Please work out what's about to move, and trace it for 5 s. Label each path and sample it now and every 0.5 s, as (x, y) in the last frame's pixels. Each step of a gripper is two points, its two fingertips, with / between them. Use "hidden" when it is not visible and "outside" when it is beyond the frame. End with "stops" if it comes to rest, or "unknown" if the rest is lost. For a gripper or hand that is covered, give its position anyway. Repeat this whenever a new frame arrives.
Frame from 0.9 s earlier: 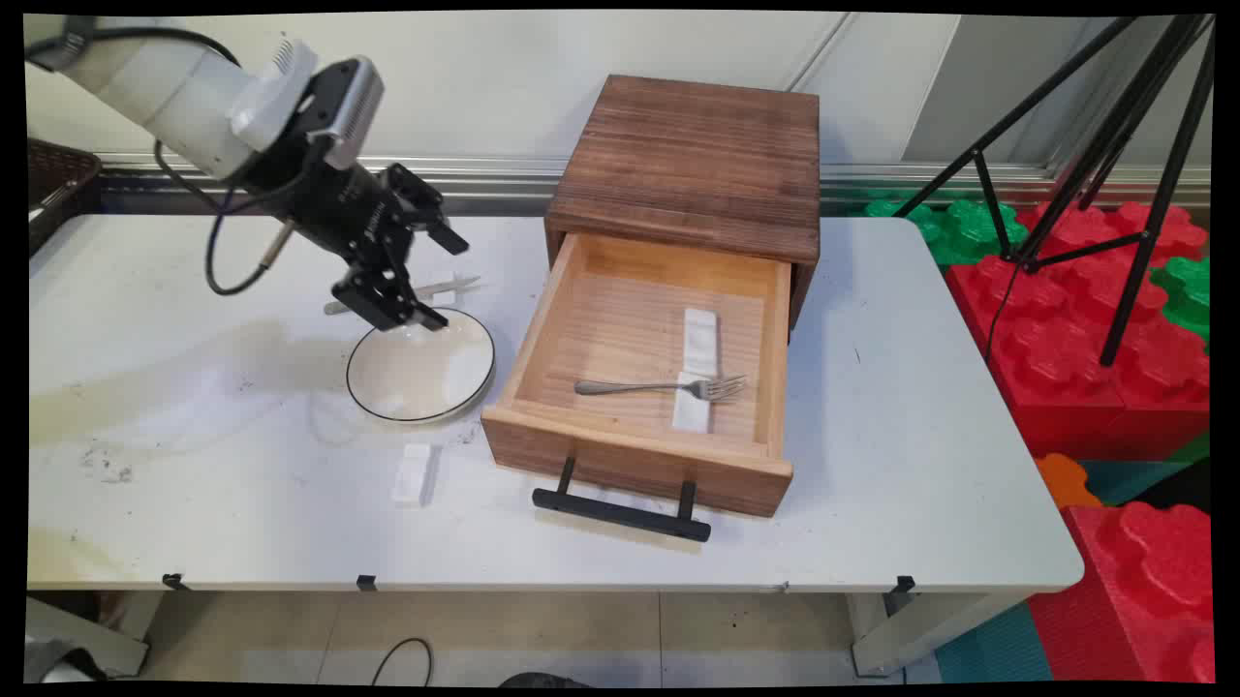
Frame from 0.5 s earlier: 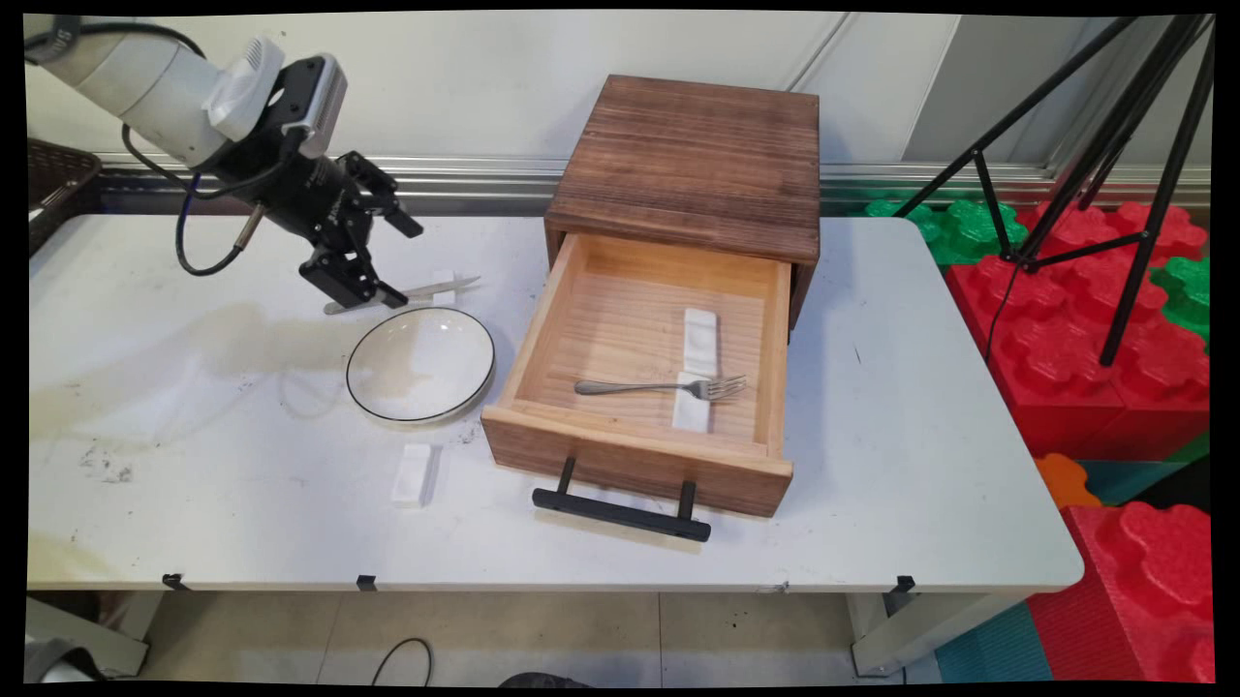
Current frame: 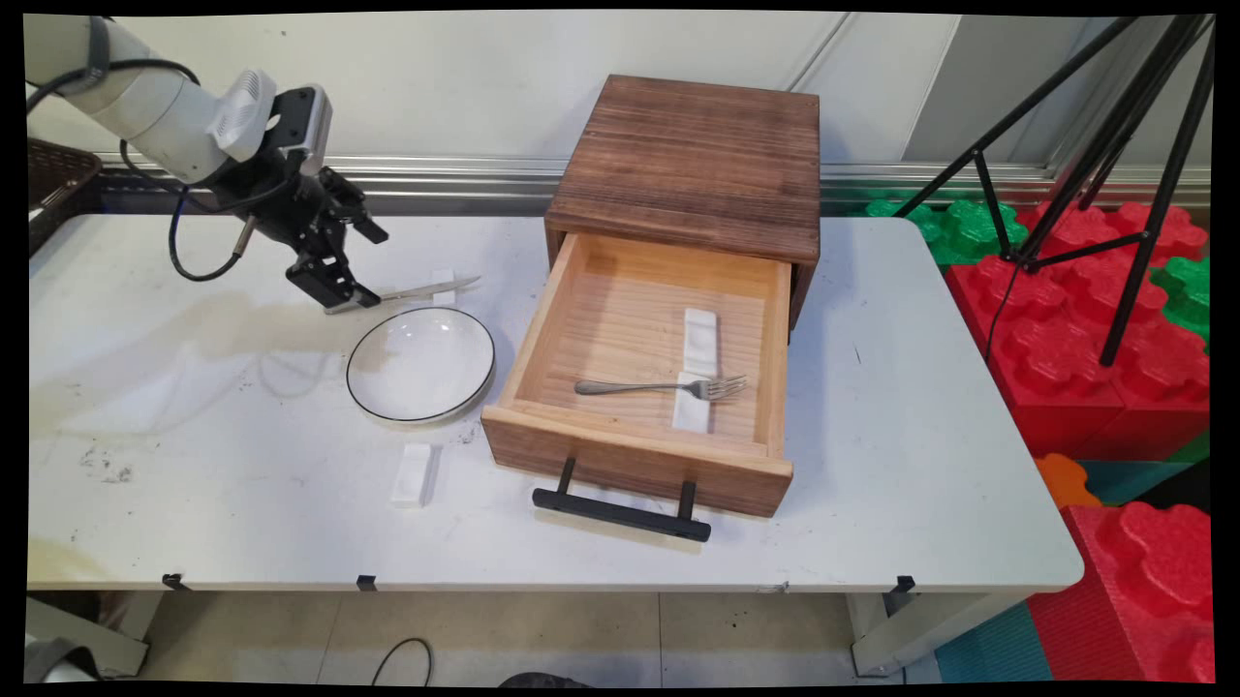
silver table knife: (401, 294) (401, 294) (401, 294) (401, 294) (401, 294) (401, 294) (401, 296) (396, 288) (389, 274) (381, 260) (406, 248)
black robot gripper: (376, 302)/(384, 238) (354, 302)/(358, 242) (355, 305)/(356, 250) (367, 308)/(368, 256) (378, 312)/(380, 261) (390, 306)/(392, 280) (393, 302)/(395, 289) (388, 292)/(390, 284) (380, 279)/(382, 270) (372, 266)/(374, 256) (392, 255)/(395, 245)

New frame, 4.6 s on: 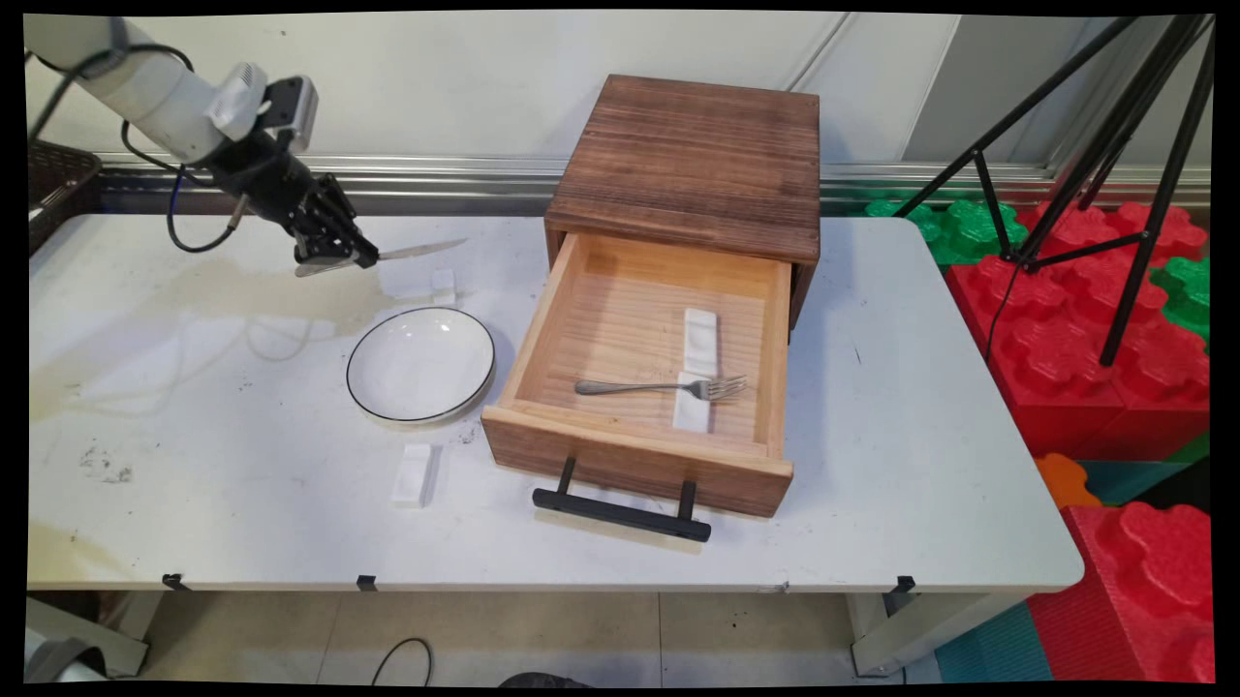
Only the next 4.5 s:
silver table knife: (380, 257) (412, 246) (447, 236) (505, 233) (577, 244) (616, 267) (655, 289) (662, 308) (661, 323) (656, 333)
black robot gripper: (370, 263)/(372, 254) (398, 253)/(401, 243) (430, 244)/(434, 234) (485, 243)/(489, 233) (556, 256)/(560, 244) (598, 276)/(601, 266) (640, 297)/(642, 288) (647, 314)/(649, 305) (645, 329)/(647, 319) (642, 339)/(644, 329)

